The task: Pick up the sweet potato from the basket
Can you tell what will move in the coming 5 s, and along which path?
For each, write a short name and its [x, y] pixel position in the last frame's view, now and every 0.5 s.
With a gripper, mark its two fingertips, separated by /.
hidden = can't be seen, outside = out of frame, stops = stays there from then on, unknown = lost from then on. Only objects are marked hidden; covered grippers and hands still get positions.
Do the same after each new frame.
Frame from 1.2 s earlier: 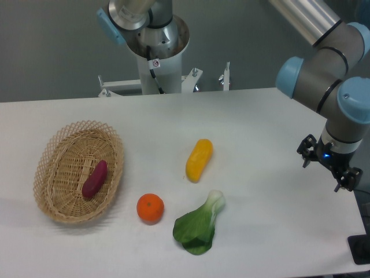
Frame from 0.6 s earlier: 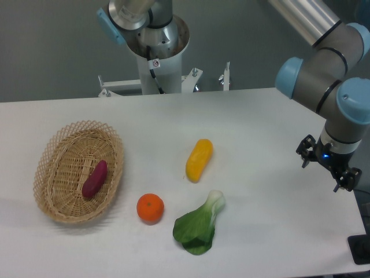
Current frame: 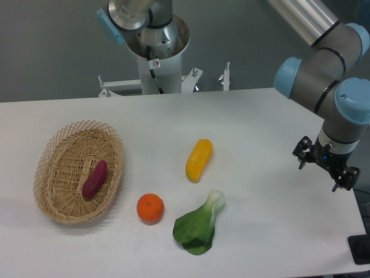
gripper: [335, 188]/[304, 167] [329, 189]/[296, 170] [300, 196]/[268, 178] [259, 202]/[226, 185] [192, 207]/[162, 187] [140, 201]/[112, 179] [105, 173]/[78, 155] [98, 179]/[70, 167] [105, 183]/[77, 173] [105, 187]/[78, 178] [95, 187]/[87, 184]

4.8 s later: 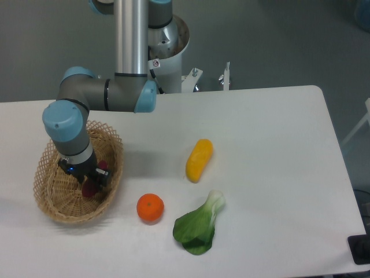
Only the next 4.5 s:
purple sweet potato: [95, 179] [87, 178] [87, 182] [113, 187] [159, 190] [205, 192] [255, 189] [295, 185] [304, 183] [313, 182]
gripper: [100, 187]/[84, 182] [86, 185]/[82, 184] [80, 191]/[75, 190] [106, 194]/[102, 193] [155, 199]/[150, 198] [205, 197]/[200, 196] [251, 195]/[245, 193] [295, 192]/[290, 190] [304, 190]/[299, 188] [316, 188]/[311, 186]

